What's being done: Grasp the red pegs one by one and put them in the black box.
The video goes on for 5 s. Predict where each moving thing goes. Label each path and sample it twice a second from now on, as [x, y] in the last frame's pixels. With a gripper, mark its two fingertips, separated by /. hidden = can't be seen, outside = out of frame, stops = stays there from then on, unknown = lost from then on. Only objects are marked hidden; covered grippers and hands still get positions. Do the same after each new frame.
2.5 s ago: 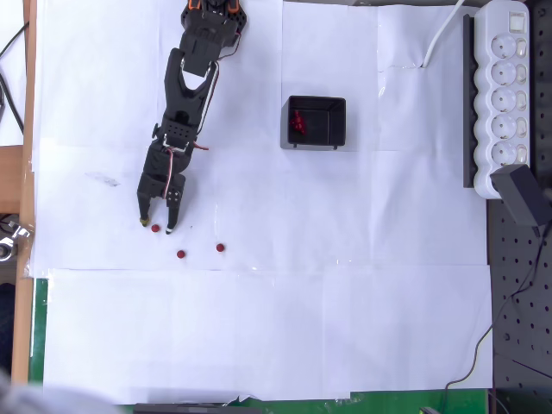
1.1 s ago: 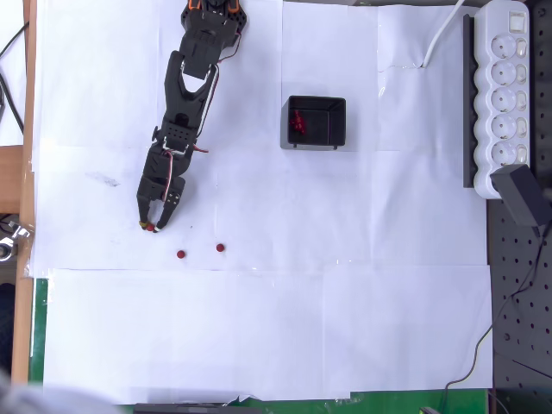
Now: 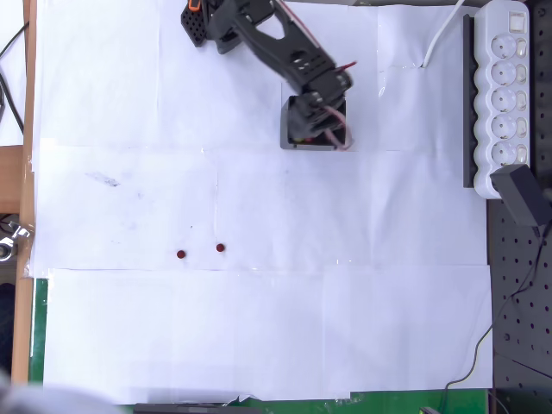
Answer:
red peg: [308, 139] hidden hidden [304, 117] stops
red peg: [220, 248] [220, 248] [220, 248] [220, 248] [220, 248] [220, 248] [220, 248] [220, 248] [220, 248] [220, 248] [237, 234]
black robot gripper: [301, 140]/[312, 136] [305, 144]/[323, 136] [289, 157]/[314, 147] [224, 197]/[252, 195] [210, 220]/[235, 219] [206, 232]/[232, 232] [210, 240]/[236, 240] [214, 248]/[240, 248] [214, 248]/[234, 247] [214, 248]/[229, 247] [231, 234]/[242, 233]

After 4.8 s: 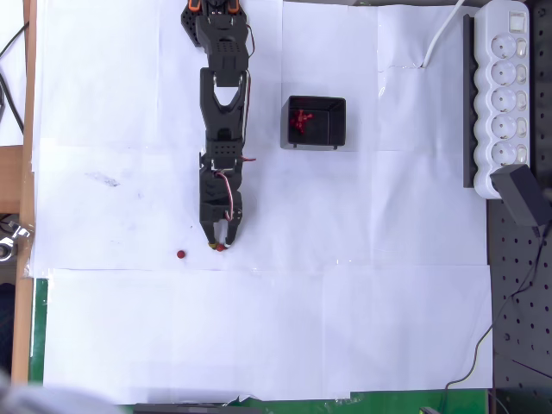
red peg: [220, 248] [262, 213] [301, 174] [321, 139] hidden hidden [294, 129] stops
black robot gripper: [214, 248]/[226, 247] [256, 214]/[267, 212] [295, 176]/[306, 172] [311, 136]/[324, 132] [306, 135]/[325, 127] [274, 156]/[298, 148] [205, 198]/[227, 198] [173, 226]/[194, 229] [176, 241]/[197, 245] [174, 248]/[194, 252] [174, 251]/[192, 254]

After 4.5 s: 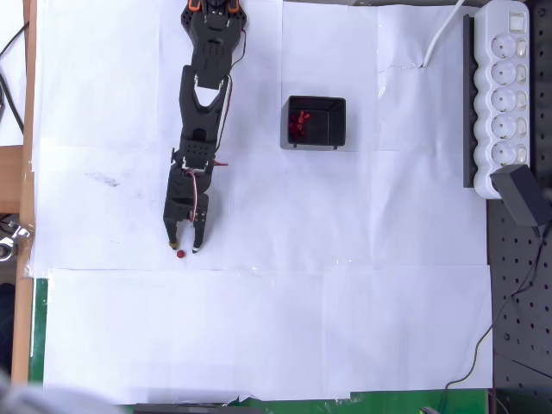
red peg: [181, 254] [181, 254] [181, 254] [179, 254] [207, 227] [286, 144] [304, 126] [308, 122] stops
black robot gripper: [174, 248]/[194, 252] [174, 251]/[192, 254] [173, 253]/[189, 256] [172, 254]/[185, 256] [201, 228]/[213, 228] [280, 145]/[292, 142] [298, 128]/[310, 124] [266, 124]/[282, 121] [226, 119]/[243, 117] [212, 102]/[219, 101] [210, 100]/[217, 100]

